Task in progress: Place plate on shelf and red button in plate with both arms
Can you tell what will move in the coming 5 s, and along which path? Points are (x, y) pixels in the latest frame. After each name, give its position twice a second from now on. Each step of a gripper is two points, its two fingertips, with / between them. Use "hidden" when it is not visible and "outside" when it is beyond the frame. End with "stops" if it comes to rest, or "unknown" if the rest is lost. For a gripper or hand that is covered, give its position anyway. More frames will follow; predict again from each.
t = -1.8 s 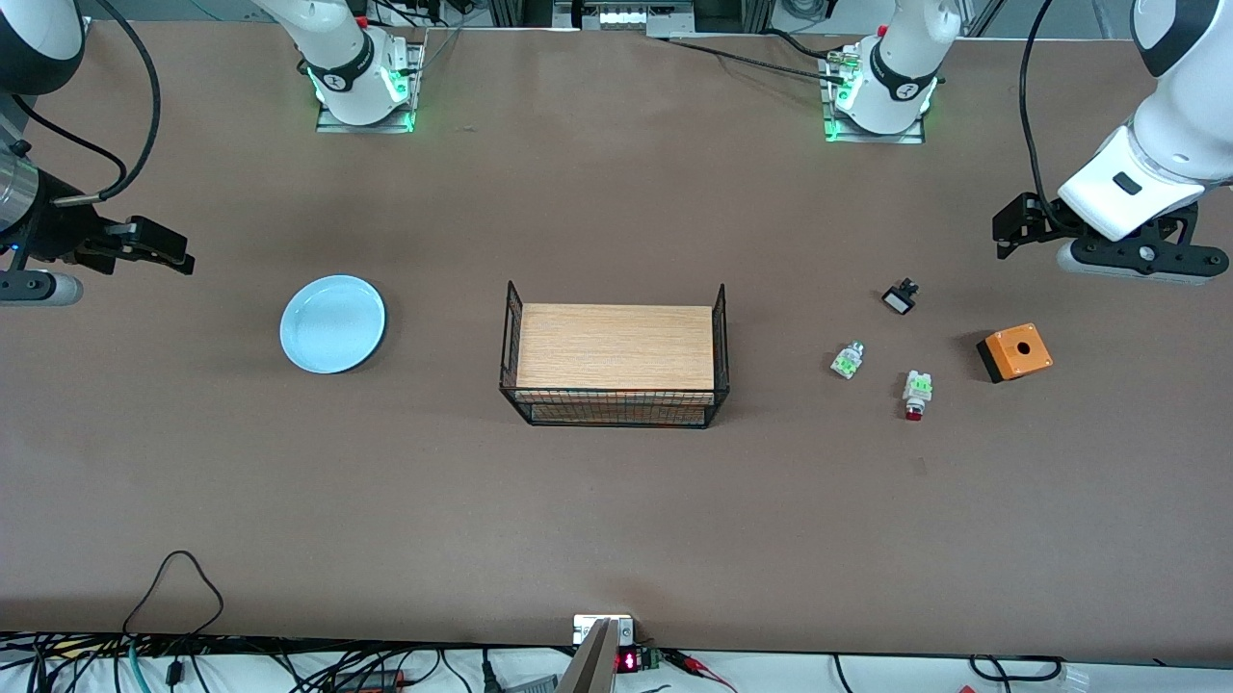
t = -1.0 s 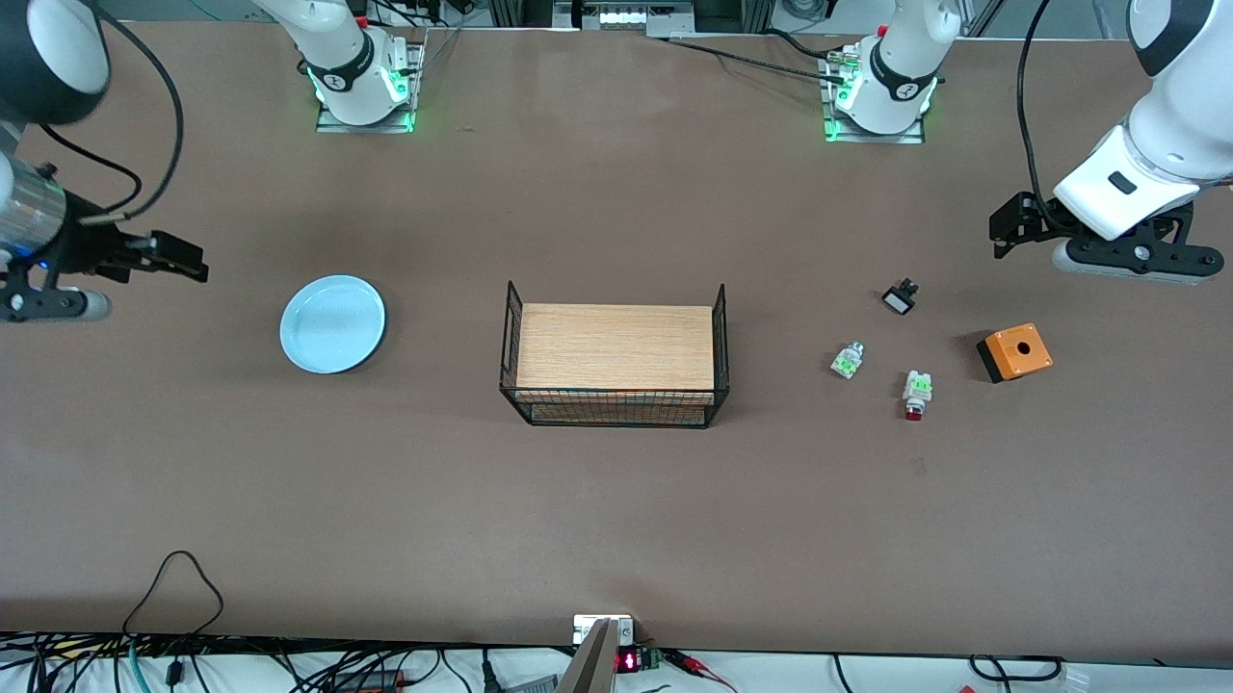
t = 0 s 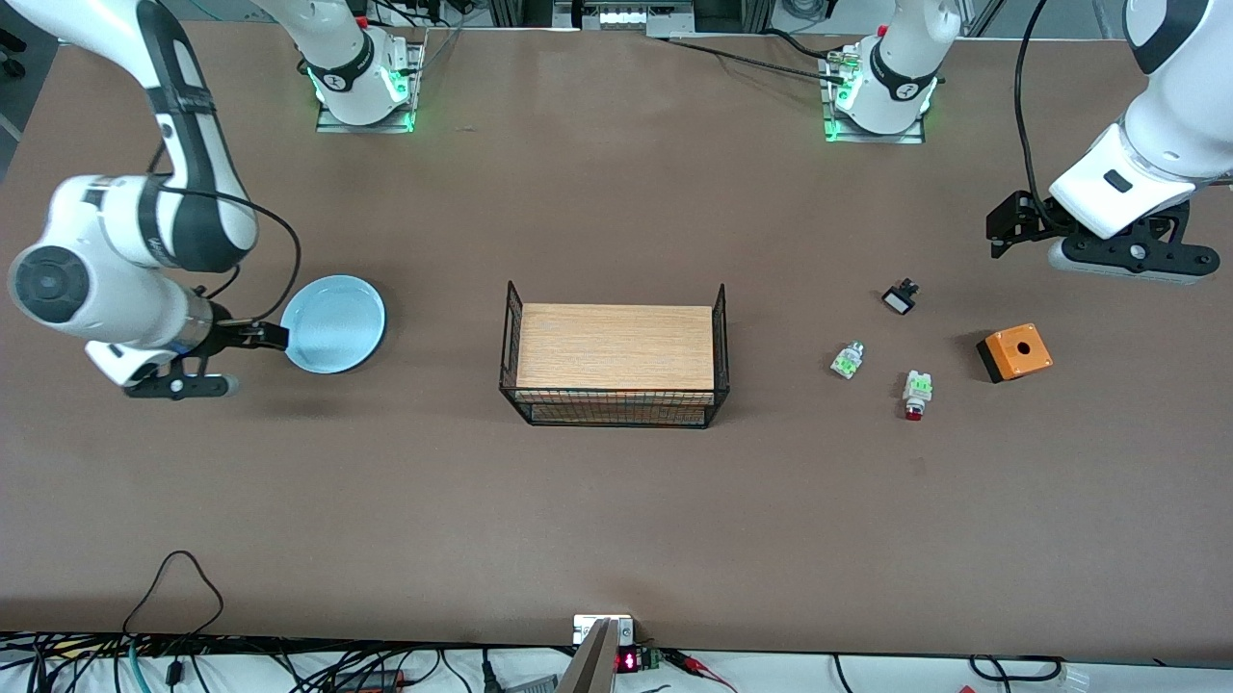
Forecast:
light blue plate: (331, 323) (331, 323) (331, 323) (331, 323) (331, 315) (331, 307) (331, 298) (327, 279) (394, 271) (494, 267) (578, 295)
robot's right gripper: (218, 338)/(277, 338) (226, 314)/(278, 317) (244, 300)/(293, 302) (251, 297)/(296, 297) (268, 299)/(288, 299) (274, 299)/(279, 299) (269, 284)/(271, 284) (255, 261)/(257, 261) (306, 226)/(308, 227) (438, 216)/(439, 217) (534, 245)/(535, 246)

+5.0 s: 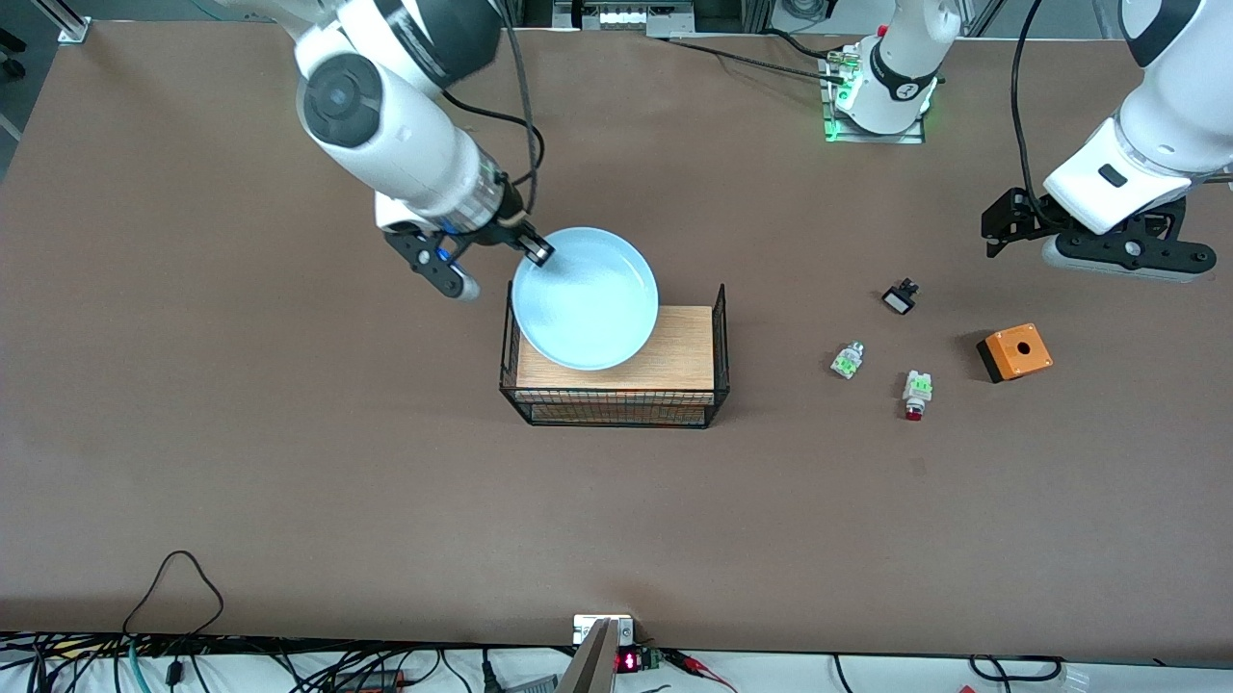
light blue plate: (586, 298) (601, 314) (616, 328) (616, 335) (617, 342) (636, 327) stops
robot's left gripper: (992, 251)/(1072, 261) (992, 251)/(1072, 261) (992, 252)/(1072, 262) (991, 252)/(1071, 262) (993, 253)/(1073, 263) (994, 252)/(1074, 261) (993, 251)/(1073, 261) (995, 251)/(1075, 260) (991, 243)/(1070, 256) (988, 254)/(1064, 267) (954, 300)/(1022, 314)
robot's right gripper: (538, 247)/(539, 249) (551, 261)/(552, 262) (572, 279)/(573, 280) (572, 287)/(573, 288) (572, 295)/(574, 297) (556, 294)/(578, 313) (515, 245)/(566, 278) (379, 233)/(447, 250) (183, 269)/(259, 276) (94, 267)/(171, 270) (105, 255)/(181, 257)

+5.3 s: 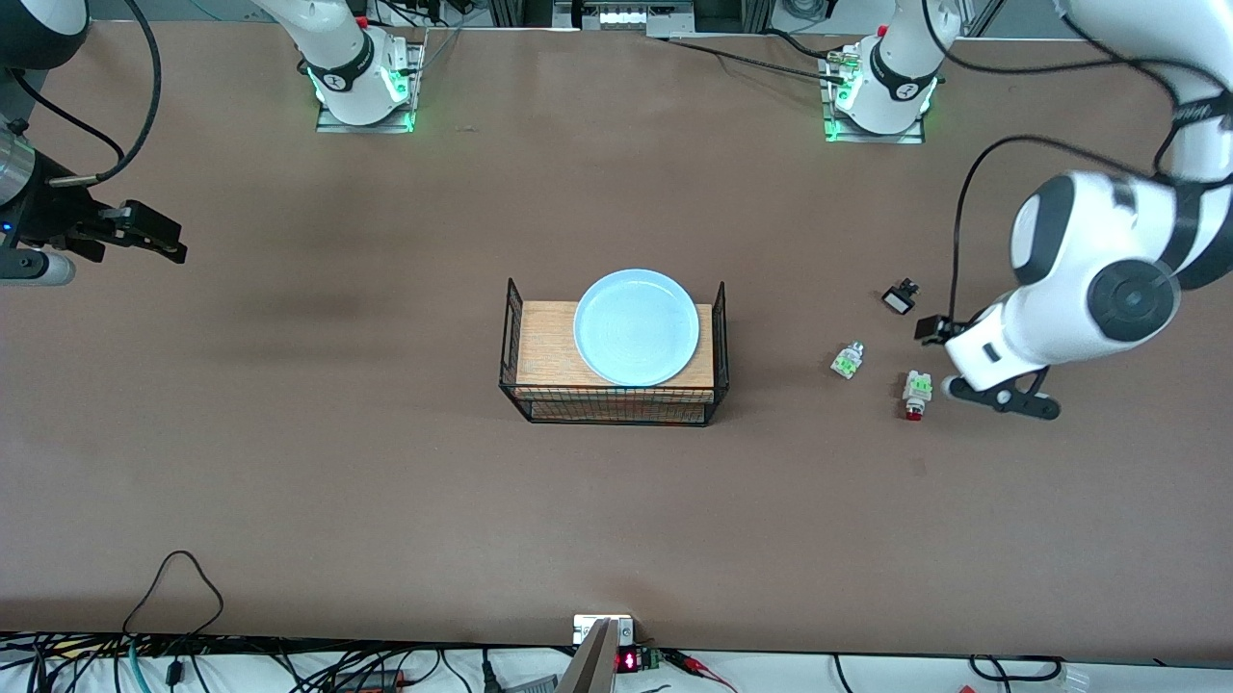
red push button: (917, 395) (917, 395) (917, 395) hidden hidden (853, 329) (774, 313) (655, 289) hidden hidden hidden
robot's left gripper: (926, 341)/(988, 355) (918, 367)/(974, 381) (897, 383)/(948, 397) (898, 386)/(935, 397) (912, 385)/(935, 394) (866, 334)/(891, 345) (774, 285)/(800, 292) (629, 276)/(655, 278) (622, 302)/(647, 303) (612, 308)/(647, 309) (664, 301)/(725, 298)

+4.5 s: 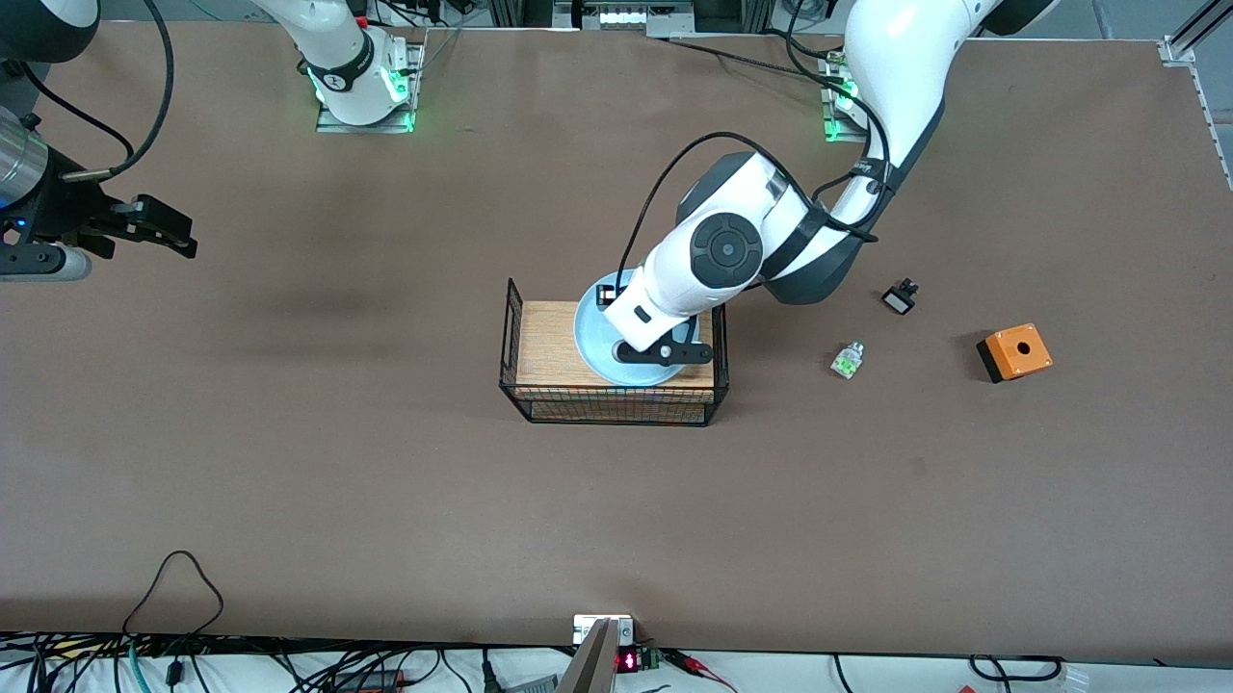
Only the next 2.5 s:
robot's left gripper: (614, 307)/(646, 308) (654, 303)/(715, 301) (775, 270)/(846, 278) (961, 255)/(1040, 264) (1002, 226)/(1080, 232) (1000, 231)/(1077, 234)

